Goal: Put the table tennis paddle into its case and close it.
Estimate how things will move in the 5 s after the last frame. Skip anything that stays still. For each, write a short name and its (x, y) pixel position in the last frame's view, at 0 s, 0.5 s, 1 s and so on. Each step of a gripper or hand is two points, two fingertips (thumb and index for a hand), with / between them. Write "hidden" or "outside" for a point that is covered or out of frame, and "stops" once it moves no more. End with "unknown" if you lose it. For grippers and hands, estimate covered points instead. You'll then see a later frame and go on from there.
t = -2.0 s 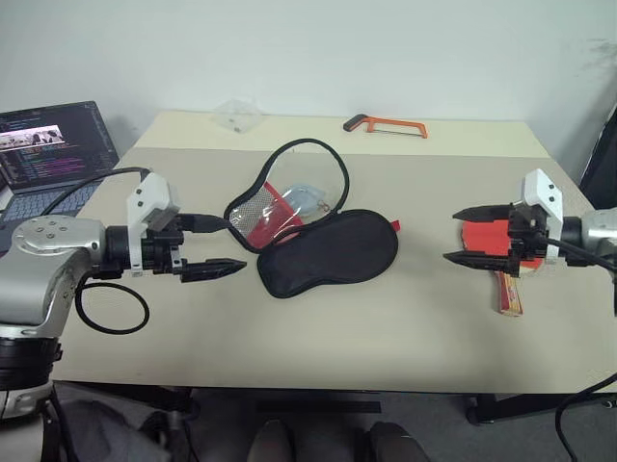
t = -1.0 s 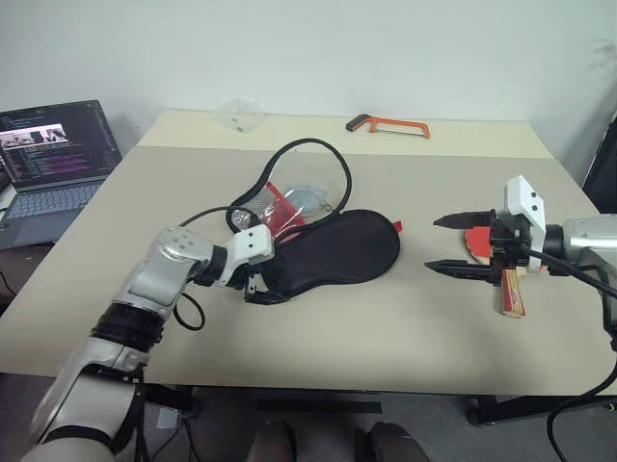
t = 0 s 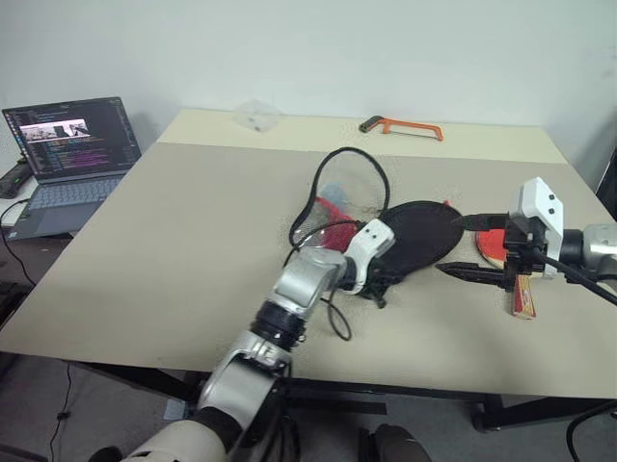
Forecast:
red and black paddle case: (375, 220) (366, 194) (369, 199) (371, 199) (371, 199) (371, 199) (373, 201) (395, 207) (398, 212) (389, 215) (380, 218)
left gripper: (404, 276)/(399, 265) (389, 234)/(380, 219) (390, 236)/(377, 221) (333, 229)/(313, 210) (313, 204)/(291, 191) (335, 226)/(318, 217) (337, 225)/(331, 215) (372, 241)/(364, 224) (376, 250)/(367, 233) (356, 250)/(347, 239) (337, 249)/(327, 244)
right gripper: (435, 266)/(450, 222) (437, 264)/(448, 222) (436, 261)/(448, 219) (438, 260)/(449, 219) (437, 261)/(448, 219) (439, 261)/(450, 220) (438, 264)/(450, 224) (442, 265)/(454, 225) (441, 267)/(453, 226) (432, 261)/(450, 230) (423, 255)/(448, 233)

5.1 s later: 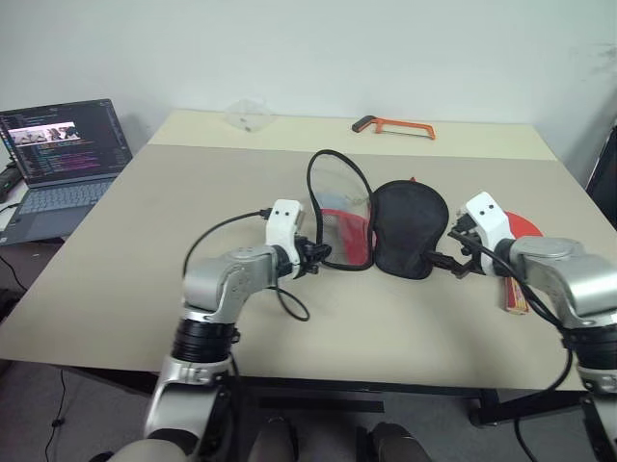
red and black paddle case: (378, 218) (378, 218) (377, 218) (375, 218) (374, 218) (372, 218) (366, 218) stops
red table tennis paddle: (508, 255) (510, 255) (510, 254) (508, 253) (506, 252) (504, 252) (494, 244) (466, 218) (387, 192) (398, 205) (400, 210)
blue plush whale keychain: (334, 207) (334, 207) (333, 207) (331, 207) (330, 207) (328, 207) (321, 208) stops
left gripper: (333, 249)/(323, 245) (303, 255)/(293, 242) (301, 257)/(291, 242) (304, 255)/(293, 240) (306, 253)/(295, 238) (307, 254)/(299, 238) (312, 260)/(305, 243) (311, 263)/(303, 246) (310, 265)/(302, 249) stops
right gripper: (421, 254)/(447, 234) (417, 260)/(435, 241) (417, 262)/(433, 244) (426, 256)/(440, 243) (443, 253)/(459, 244) (485, 259)/(515, 256) (487, 269)/(509, 268) (460, 242)/(474, 242) (389, 221)/(402, 221) (393, 235)/(407, 235) (391, 238)/(408, 238)

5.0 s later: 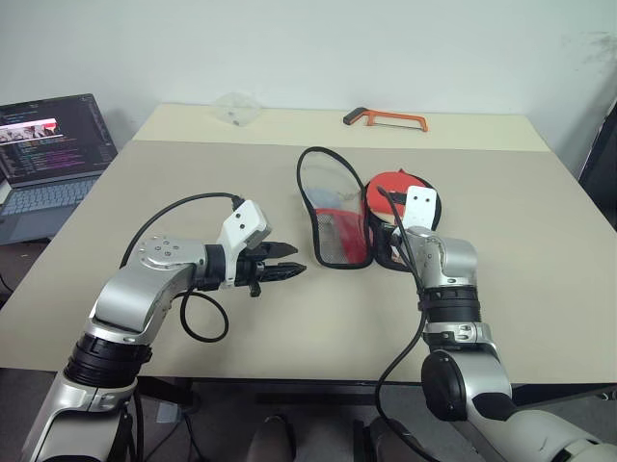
red and black paddle case: (368, 215) (369, 215) (371, 215) (376, 215) (398, 218) (399, 218) (397, 218) (387, 217) (385, 217) (382, 224) (369, 263)
red table tennis paddle: (400, 210) (401, 210) (403, 210) (401, 210) (402, 210) (398, 210) (396, 210) (386, 210) (384, 210) (381, 218) (368, 256)
blue plush whale keychain: (322, 204) (323, 204) (325, 204) (325, 204) (325, 206) (321, 206) (319, 206) (311, 206) (309, 206) stops
left gripper: (308, 268)/(299, 250) (301, 260)/(292, 244) (282, 236)/(272, 224) (318, 234)/(312, 229) (402, 232)/(395, 227) (360, 241)/(350, 224) (306, 257)/(289, 225) (302, 284)/(287, 249) (305, 286)/(290, 250) stops
right gripper: (391, 238)/(408, 238) (392, 232)/(419, 223) (402, 227)/(427, 194) (390, 232)/(420, 198) (436, 163)/(474, 130) (448, 181)/(478, 174) (435, 227)/(453, 244) (402, 235)/(420, 255) (387, 232)/(403, 253) (387, 249)/(390, 258) (375, 297)/(378, 306)

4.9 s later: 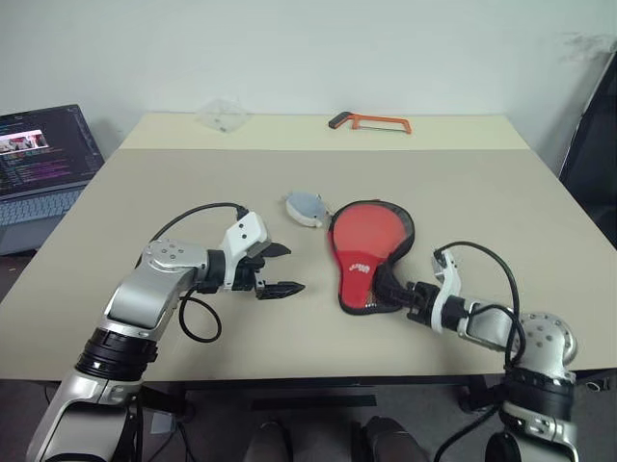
red and black paddle case: (371, 253) (360, 293) (358, 297) (358, 300) (362, 301) (367, 300) (373, 302) stops
red table tennis paddle: (370, 246) (359, 285) (357, 289) (357, 292) (361, 293) (365, 293) (371, 295) stops
blue plush whale keychain: (307, 209) (308, 211) (308, 211) (308, 211) (312, 211) (317, 211) (325, 210) (327, 209) (328, 209) (327, 206) (345, 196)
left gripper: (306, 287)/(292, 252) (307, 287)/(294, 251) (307, 288)/(294, 252) (307, 287)/(294, 252) (309, 278)/(296, 243) (314, 237)/(294, 208) (343, 211)/(323, 193) (342, 219)/(327, 202) (337, 220)/(324, 204) (335, 221)/(319, 203) (352, 212)/(341, 200)
right gripper: (376, 285)/(379, 294) (372, 336)/(373, 343) (369, 343)/(371, 351) (367, 348)/(370, 357) (366, 336)/(376, 340) (369, 251)/(395, 226) (340, 266)/(362, 250) (337, 266)/(360, 250) (338, 261)/(359, 246) (334, 272)/(353, 254) (334, 286)/(352, 269)

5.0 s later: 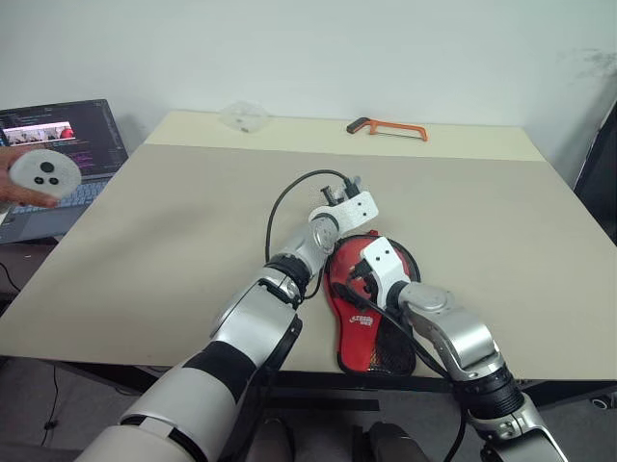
red table tennis paddle: (372, 295) (376, 297) (379, 300) (379, 300) (379, 300) (379, 300) (382, 302) (381, 303) (377, 301) stops
blue plush whale keychain: (345, 196) (383, 198) (404, 210) (382, 197) (389, 200) (400, 207) (409, 213) (408, 218) (402, 223) stops
white handheld controller: (42, 176) (82, 203) (92, 220) (96, 186) (99, 190) (106, 202) (110, 224) (73, 224) (21, 218) hidden hidden
left gripper: (352, 212)/(341, 200) (385, 207)/(375, 199) (402, 218)/(393, 210) (382, 205)/(373, 198) (387, 207)/(379, 200) (397, 213)/(389, 206) (406, 219)/(398, 212) (410, 226)/(401, 213) (400, 230)/(390, 204) (370, 218)/(362, 180) (375, 272)/(365, 238)
right gripper: (334, 286)/(352, 269) (336, 292)/(354, 276) (339, 294)/(357, 278) (338, 295)/(356, 279) (340, 296)/(358, 281) (340, 296)/(358, 281) (343, 297)/(360, 281) (342, 298)/(359, 282) (351, 298)/(369, 276) (389, 299)/(403, 264) (424, 219)/(443, 183)
human hand: (57, 203)/(46, 150) (92, 230)/(112, 192) (98, 244)/(124, 212) (110, 208)/(110, 166) (112, 212)/(124, 176) (119, 225)/(135, 192) (120, 245)/(147, 206) (81, 245)/(125, 192) (25, 244)/(82, 182) outside outside

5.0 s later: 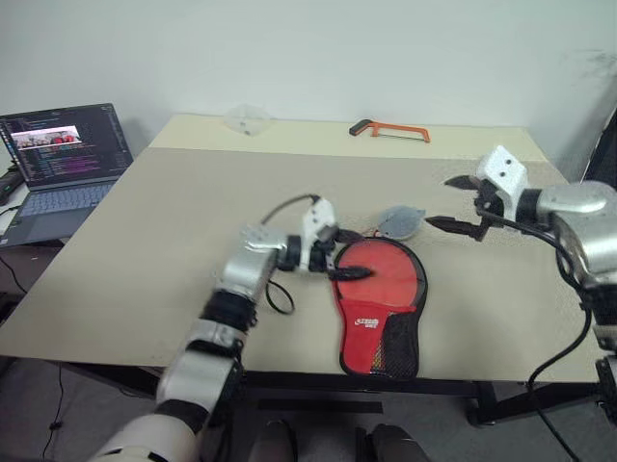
red and black paddle case: (380, 305) (378, 304) (376, 304) (378, 304) (379, 305) (384, 307) (391, 310) (396, 317) (394, 319) (390, 316) (389, 315)
red table tennis paddle: (378, 297) (376, 296) (374, 296) (376, 296) (377, 297) (382, 299) (389, 303) (394, 309) (392, 311) (388, 309) (387, 307)
blue plush whale keychain: (399, 222) (397, 221) (393, 220) (398, 221) (410, 221) (452, 230) (485, 281) hidden hidden (466, 392) (466, 381)
white handheld controller: hidden hidden hidden hidden (3, 230) (8, 246) hidden hidden hidden hidden hidden
left gripper: (375, 272)/(365, 238) (386, 301)/(366, 269) (380, 289)/(358, 260) (394, 283)/(371, 258) (400, 288)/(377, 263) (405, 292)/(383, 265) (412, 296)/(390, 268) (416, 299)/(395, 271) (414, 300)/(393, 272) (400, 303)/(381, 272) (367, 308)/(356, 269)
right gripper: (424, 219)/(443, 183) (407, 232)/(408, 194) (389, 237)/(389, 202) (389, 231)/(389, 207) (404, 228)/(404, 216) (448, 237)/(447, 224) (490, 310)/(485, 298) (490, 418)/(484, 414) (489, 440)/(481, 435) (478, 394)/(462, 372) (478, 384)/(441, 332)
human hand: outside outside outside outside (3, 250)/(37, 221) (8, 271)/(79, 239) outside outside outside outside outside

